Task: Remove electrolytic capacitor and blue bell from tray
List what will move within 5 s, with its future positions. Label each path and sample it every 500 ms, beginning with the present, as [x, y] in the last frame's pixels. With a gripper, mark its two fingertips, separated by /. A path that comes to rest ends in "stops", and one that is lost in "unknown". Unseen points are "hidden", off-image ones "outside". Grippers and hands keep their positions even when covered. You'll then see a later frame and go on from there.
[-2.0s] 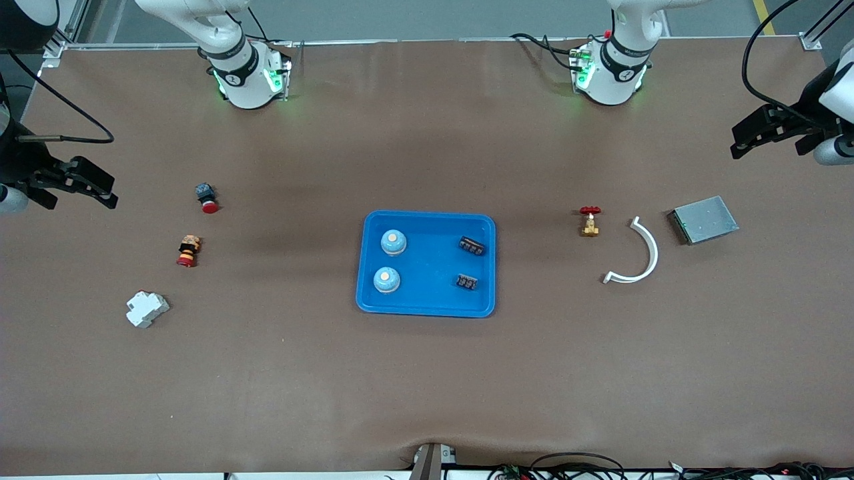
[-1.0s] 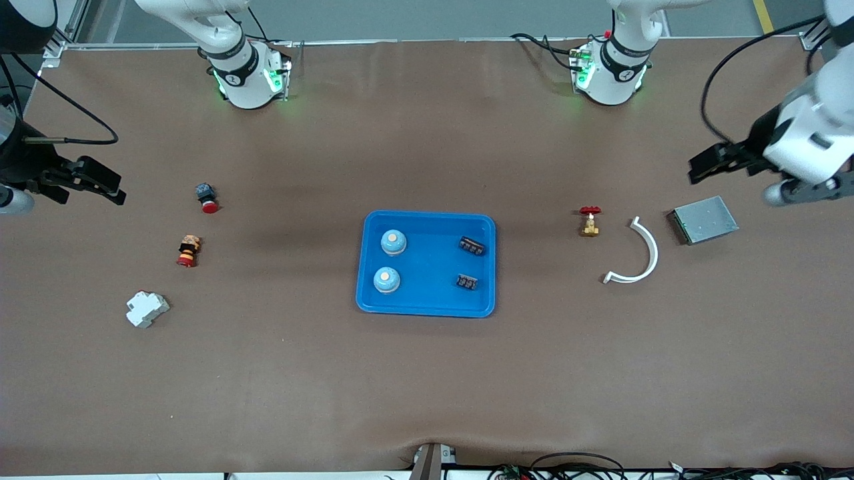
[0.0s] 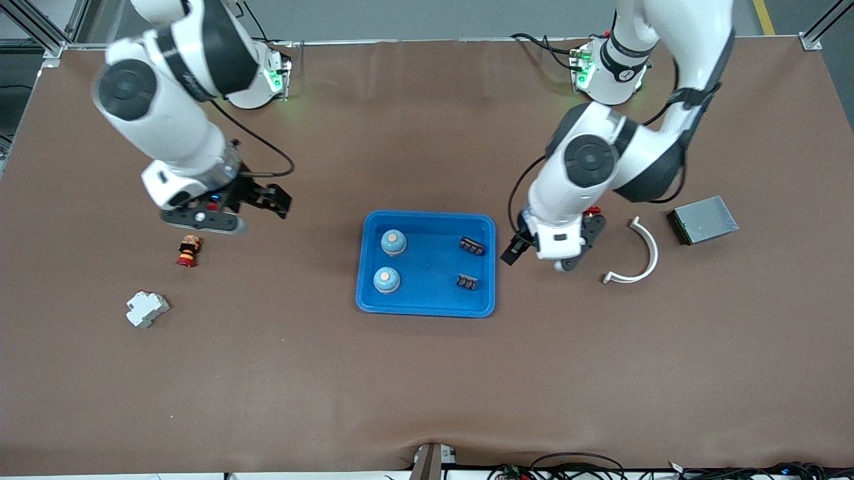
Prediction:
blue bell: [394, 241] [394, 241] [394, 241] [394, 241] hidden hidden hidden hidden hidden [278, 248] [261, 248]
black electrolytic capacitor: [472, 245] hidden hidden hidden hidden hidden hidden hidden hidden [617, 251] hidden
robot's left gripper: [509, 256]/[531, 229] [480, 258]/[495, 232] [466, 256]/[477, 235] [470, 252]/[475, 242] [479, 260]/[485, 249] [561, 263]/[569, 252] [629, 259]/[638, 248] [622, 249]/[630, 239] [619, 253]/[627, 244] [617, 273]/[638, 247] [561, 286]/[580, 253]
robot's right gripper: [239, 209]/[282, 214] [321, 224]/[358, 233] [358, 228]/[392, 238] [371, 233]/[404, 243] [373, 240]/[405, 249] [376, 241]/[407, 251] [390, 237]/[412, 244] [383, 243]/[406, 250] [304, 263]/[330, 263] [269, 253]/[295, 249] [238, 248]/[261, 242]

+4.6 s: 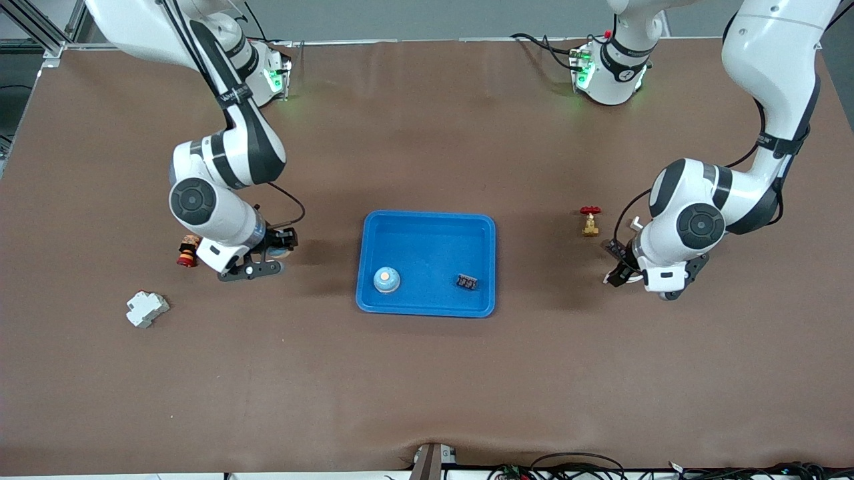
blue bell: [278, 248] [256, 247] [234, 247] hidden hidden hidden [231, 248] stops
black electrolytic capacitor: [466, 281] [466, 281] [466, 281] [466, 281] [466, 281] [466, 281] hidden hidden hidden [660, 305] [659, 305]
robot's left gripper: [612, 276]/[635, 249] [536, 287]/[554, 254] [491, 303]/[502, 272] [468, 299]/[478, 272] [463, 292]/[472, 267] [465, 285]/[469, 273] [497, 293]/[503, 281] [592, 301]/[600, 290] [655, 305]/[665, 295] [654, 307]/[664, 299] [657, 310]/[673, 299]
robot's right gripper: [264, 250]/[289, 246] [234, 248]/[256, 242] [219, 250]/[241, 243] [220, 255]/[242, 248] [211, 256]/[244, 245] [235, 264]/[274, 261] [328, 245]/[365, 252] [364, 263]/[398, 273] [368, 271]/[402, 281] [373, 275]/[406, 285] [379, 277]/[404, 285]

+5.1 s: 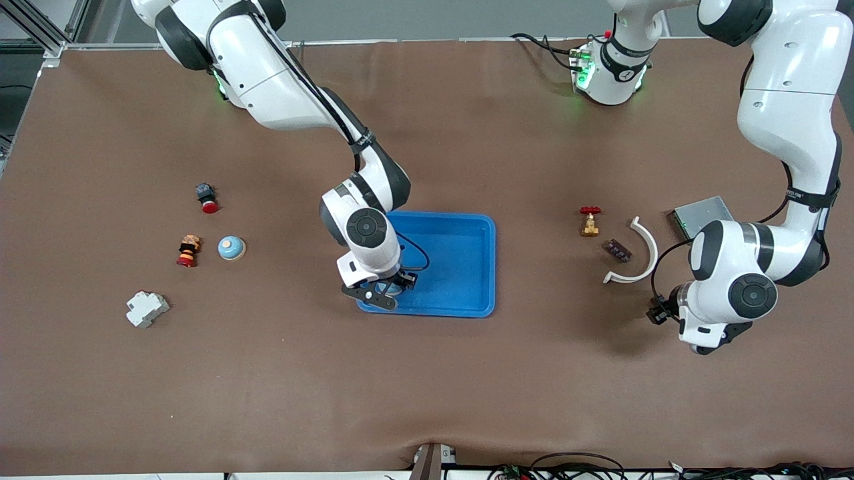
blue bell: [386, 279] [384, 281] [326, 294] [263, 305] [217, 306] [218, 298] [222, 291] stops
robot's left gripper: [655, 312]/[676, 298] [658, 318]/[691, 297] [681, 288]/[721, 266] [713, 238]/[763, 220] [752, 195]/[806, 185] [759, 171]/[815, 160] [754, 166]/[812, 160] stops
robot's right gripper: [381, 278]/[404, 285] [379, 272]/[402, 281] [327, 286]/[353, 290] [250, 305]/[276, 300] [203, 308]/[226, 299] [207, 302]/[230, 293] [209, 293]/[232, 284] [205, 297]/[238, 285] [201, 302]/[236, 290] [194, 304]/[233, 294] [167, 292]/[209, 289]

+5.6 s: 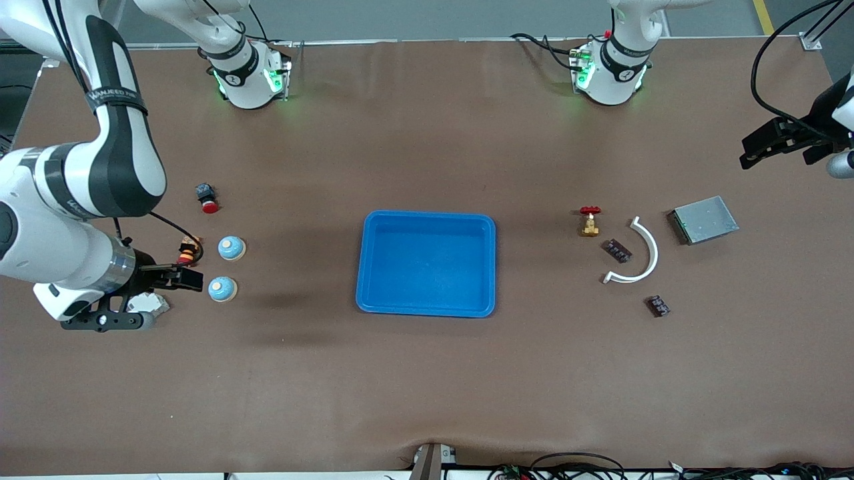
robot's right gripper: [155, 287]/[199, 286] [130, 265]/[178, 264] [110, 249]/[162, 246] [81, 231]/[135, 225] [42, 208]/[100, 202] [33, 204]/[93, 201] [38, 206]/[95, 204] [52, 205]/[104, 206] stops

